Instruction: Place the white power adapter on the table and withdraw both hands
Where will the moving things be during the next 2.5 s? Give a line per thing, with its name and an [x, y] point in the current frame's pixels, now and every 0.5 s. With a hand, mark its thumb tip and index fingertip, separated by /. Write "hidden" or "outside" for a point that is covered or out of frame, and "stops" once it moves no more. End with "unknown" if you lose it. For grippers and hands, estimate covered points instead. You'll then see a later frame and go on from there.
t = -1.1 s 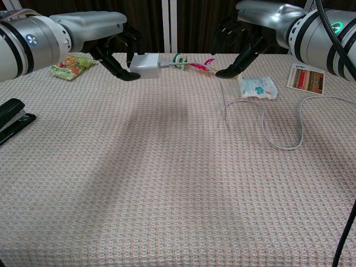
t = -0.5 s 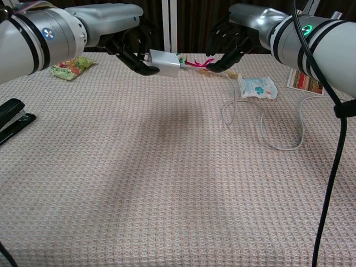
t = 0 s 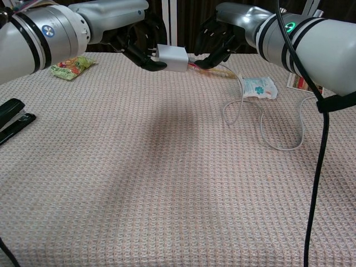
white power adapter: [172, 58] [173, 57] [155, 63] [131, 78] [129, 103] [125, 102]
white USB cable: [263, 110] [263, 110] [262, 111] [262, 113] [261, 117] [261, 118]
left robot hand: [165, 66]/[164, 46] [166, 64]/[165, 44] [148, 71]/[147, 51] [122, 83]/[124, 62] [111, 96]/[118, 71] outside
right robot hand: [196, 63]/[196, 54] [191, 62]/[192, 55] [203, 60]/[205, 53] [223, 60]/[224, 47] [228, 66]/[225, 27] outside

